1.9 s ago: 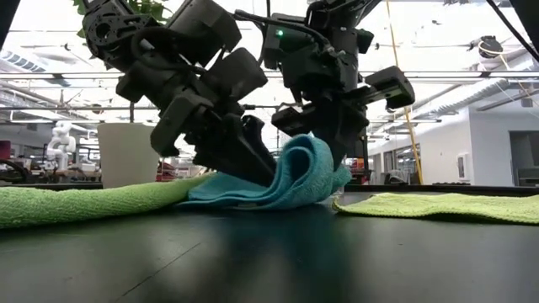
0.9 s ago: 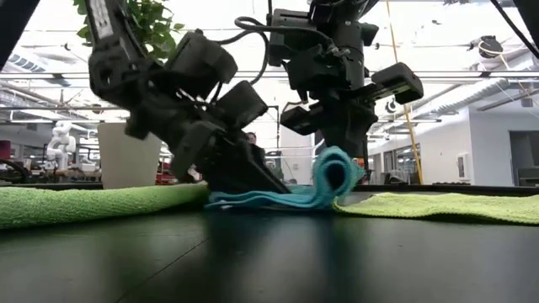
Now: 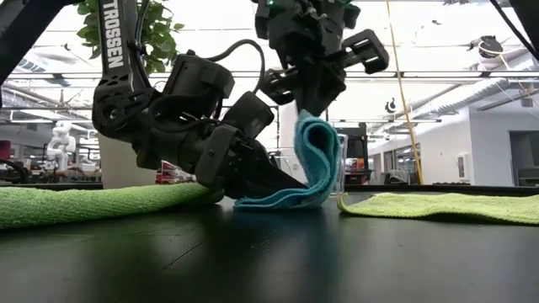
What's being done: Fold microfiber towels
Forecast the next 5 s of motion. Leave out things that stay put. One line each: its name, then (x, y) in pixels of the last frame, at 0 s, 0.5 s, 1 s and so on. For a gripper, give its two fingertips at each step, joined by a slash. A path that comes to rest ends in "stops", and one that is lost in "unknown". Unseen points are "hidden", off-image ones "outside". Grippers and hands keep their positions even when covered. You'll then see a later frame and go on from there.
blue microfiber towel: (298, 172) (291, 175) (285, 178) (287, 175) (295, 175) (295, 181) (283, 180) (268, 181) (258, 183) (259, 185) (255, 187)
left gripper: (306, 192)/(310, 189) (296, 184)/(301, 180) (282, 179)/(288, 174) (261, 190)/(267, 185) (261, 201)/(267, 197) (263, 200)/(269, 196) (261, 199)/(267, 195) (244, 198)/(251, 193) (227, 189)/(234, 182) (216, 148)/(222, 141) (175, 161)/(185, 154)
right gripper: (307, 118)/(314, 119) (307, 131)/(315, 132) (307, 141)/(316, 143) (301, 137)/(309, 139) (288, 141)/(297, 142) (276, 157)/(285, 158) (258, 157)/(266, 159) (248, 156)/(257, 157) (241, 151)/(250, 153) (237, 131)/(242, 132) (277, 127)/(291, 120)

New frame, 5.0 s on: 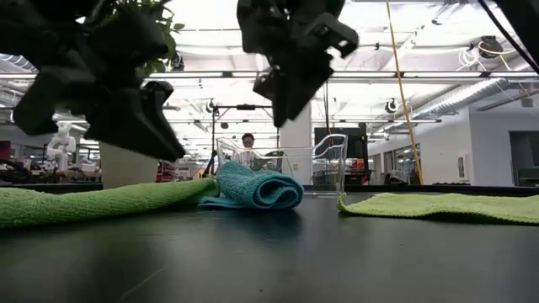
blue microfiber towel: (255, 187) (255, 187) (255, 187) (255, 187) (255, 187) (253, 186) (251, 182) (266, 177) (280, 189) (269, 187) (268, 187)
left gripper: (175, 161)/(185, 154) (200, 183)/(208, 178) (216, 197)/(222, 192) (218, 197)/(223, 192) (220, 198)/(225, 193) (221, 199)/(227, 194) (222, 201)/(228, 197) (248, 203)/(254, 198) (248, 204)/(253, 200) (239, 203)/(244, 199) (229, 168)/(234, 163)
right gripper: (277, 127)/(291, 120) (276, 152)/(290, 149) (271, 168)/(287, 169) (263, 173)/(279, 175) (255, 177)/(272, 182) (241, 167)/(247, 171) (236, 162)/(242, 165) (243, 144)/(248, 146) (289, 182)/(298, 187) (276, 154)/(289, 158) (289, 115)/(294, 125)

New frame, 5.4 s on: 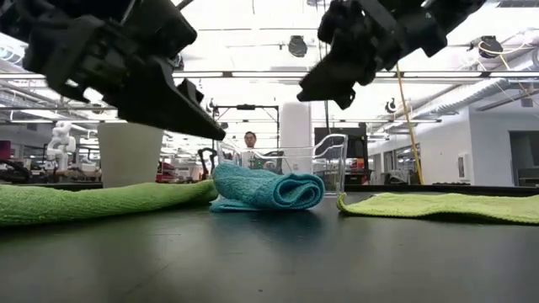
blue microfiber towel: (266, 188) (266, 188) (270, 189) (273, 189) (274, 188) (275, 188) (293, 187) (299, 188) (299, 173) (289, 134) (280, 95)
yellow-green microfiber towel: (447, 206) (447, 206) (447, 206) (446, 206) (442, 206) (438, 206) (434, 205) stops
left gripper: (221, 141)/(226, 134) (228, 162)/(234, 155) (235, 182)/(241, 175) (240, 197)/(246, 191) (242, 197)/(248, 192) (243, 198)/(249, 192) (263, 197)/(269, 191) (267, 196)/(273, 189) (265, 194)/(271, 186) (251, 187)/(257, 179) (237, 180)/(243, 172)
right gripper: (300, 84)/(298, 98) (293, 82)/(295, 105) (292, 120)/(301, 142) (290, 152)/(305, 172) (285, 159)/(303, 177) (280, 166)/(302, 182) (282, 167)/(304, 183) (286, 168)/(307, 183) (286, 155)/(296, 169) (281, 118)/(289, 130) (276, 81)/(282, 92)

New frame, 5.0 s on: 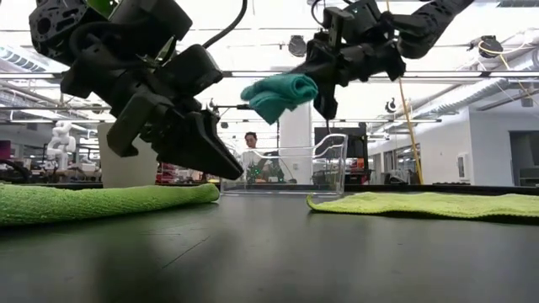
blue microfiber towel: (280, 95) (289, 89) (302, 88) (283, 119) (278, 143) (291, 164) (291, 167) (293, 171) (294, 172) (288, 177) (288, 177)
clear plastic bin: (282, 169) (282, 169) (282, 169) (282, 169) (286, 169) (302, 170) stops
left gripper: (237, 180)/(243, 172) (232, 187)/(240, 178) (229, 194)/(237, 184) (224, 202)/(232, 193) (225, 202)/(233, 193) stops
right gripper: (276, 81)/(282, 92) (286, 74)/(292, 85) (299, 75)/(303, 86) (282, 107)/(287, 118) (272, 128)/(279, 140) (284, 149)/(291, 160) (286, 150)/(293, 161) (291, 152)/(298, 163) (288, 145)/(299, 159) (285, 121)/(293, 138) (287, 121)/(296, 137)

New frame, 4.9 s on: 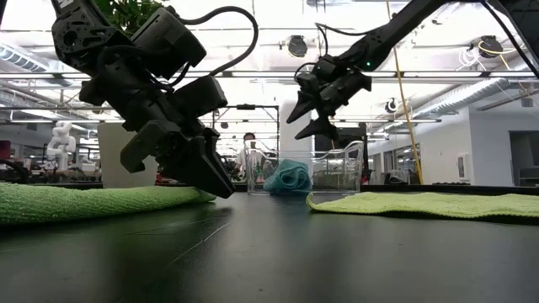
left gripper: (227, 199)/(235, 190) (228, 197)/(236, 189) (230, 195)/(237, 187) (232, 194)/(240, 186) (238, 188)/(245, 181) (244, 180)/(250, 173) (246, 179)/(254, 171) (245, 183)/(257, 173) (282, 210)/(303, 173) (280, 210)/(307, 175) (301, 210)/(321, 180)
right gripper: (287, 122)/(296, 138) (288, 118)/(296, 133) (307, 72)/(316, 73) (352, 116)/(357, 119) (398, 163)/(403, 166) (415, 179)/(421, 183) (414, 182)/(422, 185) (413, 190)/(424, 193) (429, 205)/(440, 205) (417, 204)/(429, 205) (388, 189)/(397, 192)

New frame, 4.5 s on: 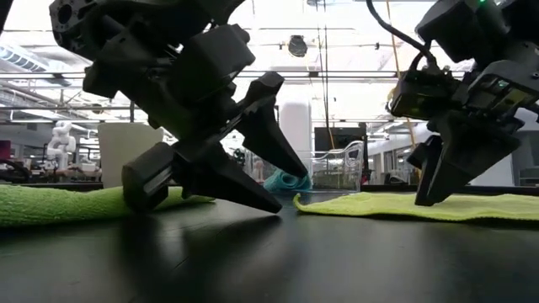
yellow-green microfiber towel: (423, 206) (420, 206) (417, 205) (417, 205) (417, 205) (407, 201) (366, 180) (333, 168) (336, 187) (346, 191) (353, 189)
left gripper: (280, 210)/(307, 175) (301, 210)/(321, 180) (321, 210)/(334, 186) (336, 213)/(346, 190) (374, 216)/(377, 193) (367, 200)/(368, 191) (322, 142)/(326, 134) (288, 102)/(296, 95) (305, 131)/(315, 124) (326, 128)/(338, 120) (332, 107)/(341, 101)
right gripper: (417, 204)/(429, 205) (388, 189)/(397, 192) (359, 174)/(364, 178) (356, 181)/(361, 185) (362, 183)/(368, 187) (370, 186)/(375, 190) (384, 184)/(391, 188) (393, 185)/(402, 190) (369, 195)/(381, 200) (347, 197)/(361, 203) (346, 196)/(360, 203)

